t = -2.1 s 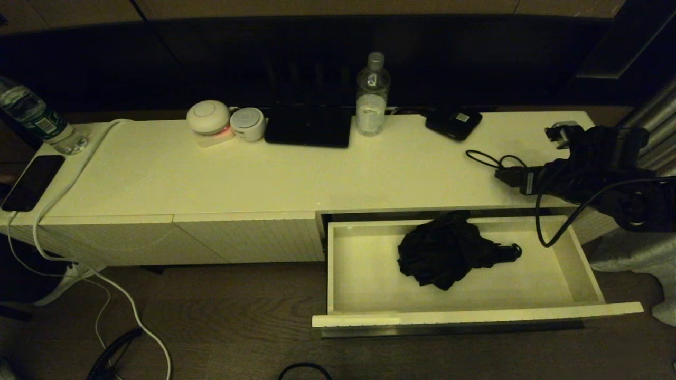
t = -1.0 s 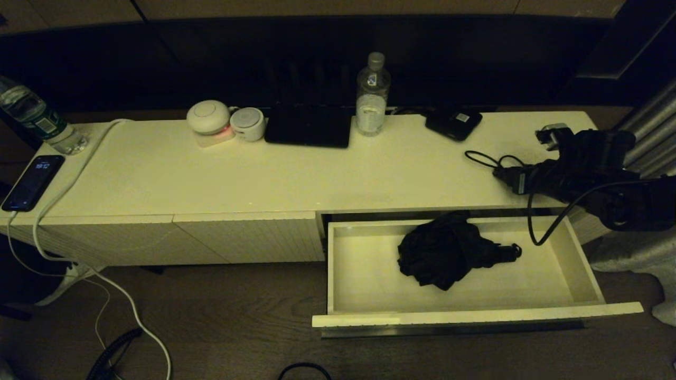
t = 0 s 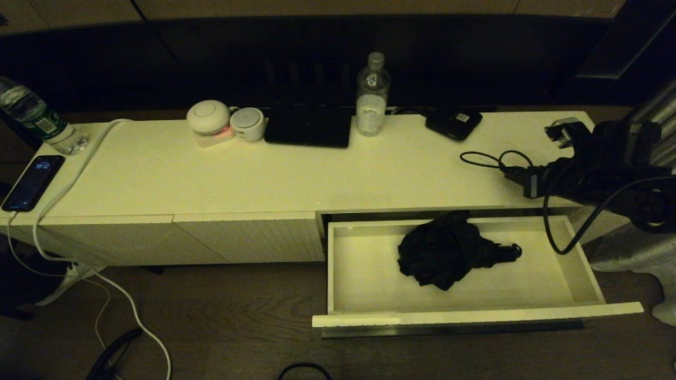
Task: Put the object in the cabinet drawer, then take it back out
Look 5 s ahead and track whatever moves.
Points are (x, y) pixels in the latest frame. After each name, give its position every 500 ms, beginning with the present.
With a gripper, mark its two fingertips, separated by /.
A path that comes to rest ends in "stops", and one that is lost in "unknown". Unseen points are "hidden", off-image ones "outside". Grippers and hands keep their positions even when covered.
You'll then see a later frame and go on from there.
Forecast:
black coiled cable: (495, 165) (490, 215) (480, 249) (465, 253) (455, 250) (449, 245) stops
robot's right gripper: (508, 174)/(527, 171) (508, 230)/(526, 223) (486, 267)/(502, 258) (484, 271)/(501, 264) (482, 260)/(499, 255) (467, 252)/(483, 248) (455, 249)/(472, 243) (458, 249)/(481, 241) (455, 240)/(488, 230) (457, 239)/(494, 227) (488, 264)/(508, 252)

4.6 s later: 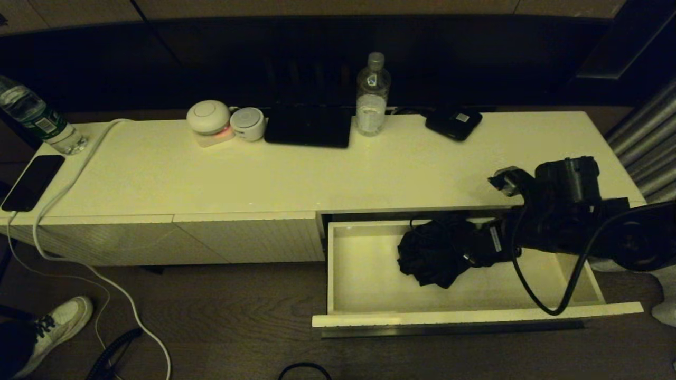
black coiled cable: (448, 244) (448, 244) (447, 242) (447, 230) (448, 220) (447, 218) (447, 214) hidden hidden hidden hidden
white cabinet drawer: (465, 277) (465, 277) (462, 274) (460, 258) (459, 245) (459, 244) (457, 238) (453, 231) stops
black folded umbrella: (450, 249) (450, 249) (447, 248) (444, 232) (443, 217) (442, 217) (440, 210) (434, 194) (433, 191) hidden hidden
robot's right gripper: (460, 235)/(498, 223) (497, 279)/(510, 269) (507, 322)/(508, 322) (497, 307)/(498, 306) (494, 298)/(494, 297) (488, 276)/(489, 275) (481, 257)/(482, 257) (476, 241)/(477, 241) (472, 234)/(473, 234) (475, 226)/(476, 226) (491, 247)/(491, 246)

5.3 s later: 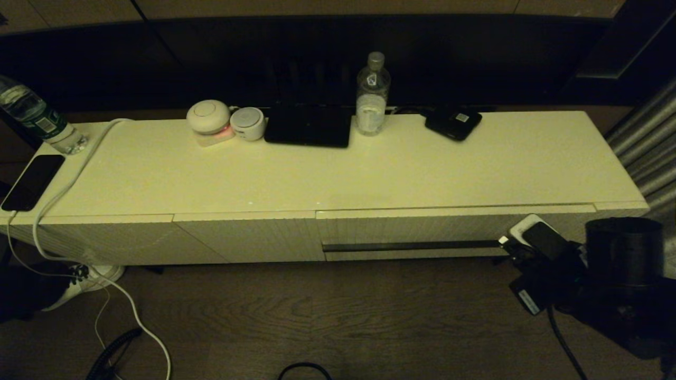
robot's right gripper: (512, 259)/(513, 258) (573, 349)/(573, 347) (540, 352)/(540, 351) (492, 334)/(492, 332) (481, 343)/(477, 307) (475, 342)/(471, 294) (473, 333)/(470, 283) (464, 319)/(464, 271) (460, 306)/(462, 262) (458, 298)/(460, 254) (459, 291)/(461, 248)

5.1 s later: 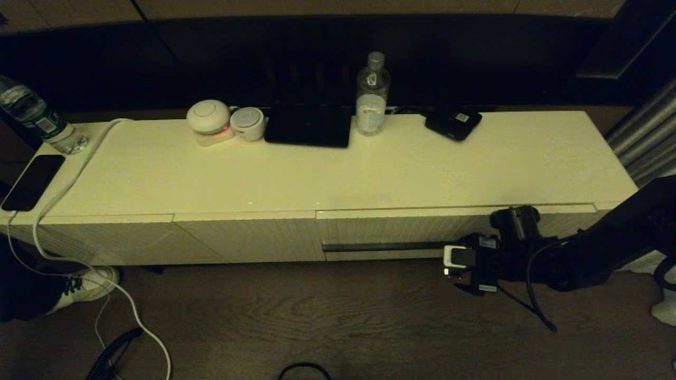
robot's right gripper: (458, 286)/(460, 243) (455, 284)/(458, 242) (454, 284)/(457, 243) (454, 288)/(456, 247) (457, 301)/(459, 258) (465, 322)/(464, 276) (475, 346)/(471, 296) (490, 351)/(484, 295) (531, 317)/(529, 283) (546, 278)/(545, 276) (512, 250)/(512, 249)

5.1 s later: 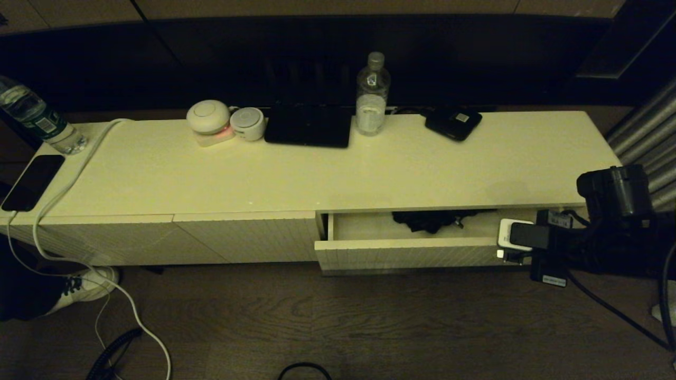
black coiled cable: (454, 215) (454, 215) (454, 215) (454, 215) (454, 215) (456, 220) (459, 233) (463, 247) (469, 270) stops
white cabinet drawer: (456, 239) (456, 239) (456, 239) (456, 239) (456, 239) (457, 241) (459, 250) (461, 258) (464, 271) stops
black folded umbrella: (438, 207) (438, 207) (438, 207) (438, 207) (438, 207) (439, 211) (443, 223) (446, 235) (449, 249) stops
robot's right gripper: (509, 247)/(509, 246) (500, 236)/(500, 235) (493, 229)/(493, 228) (489, 224)/(489, 223) (486, 224)/(486, 223) (486, 232)/(487, 231) (493, 256)/(494, 255) (502, 285)/(502, 284) (512, 312)/(512, 311) (514, 325)/(514, 324) (527, 300)/(527, 298)

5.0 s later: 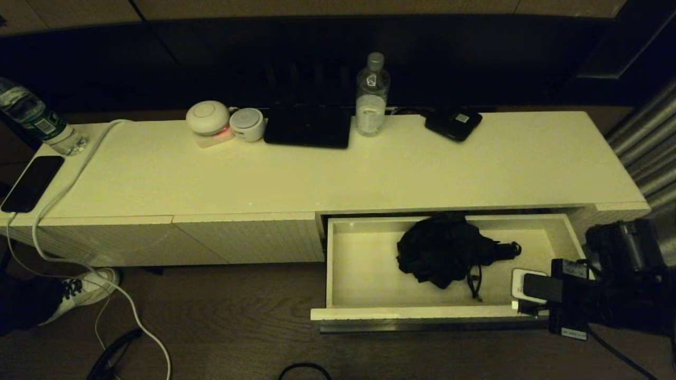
black coiled cable: (470, 272) (470, 272) (470, 272) (470, 272) hidden (470, 272) (470, 272) (470, 272) (471, 272) (483, 269) (505, 262)
robot's right gripper: (527, 300)/(527, 298) (542, 274)/(544, 270) (484, 276)/(512, 254) (454, 272)/(502, 267) (458, 293)/(510, 284) (454, 284)/(505, 273) (456, 268)/(505, 255) (458, 267)/(504, 254) (478, 265)/(486, 263) (480, 266)/(482, 266) (512, 253)/(514, 252)

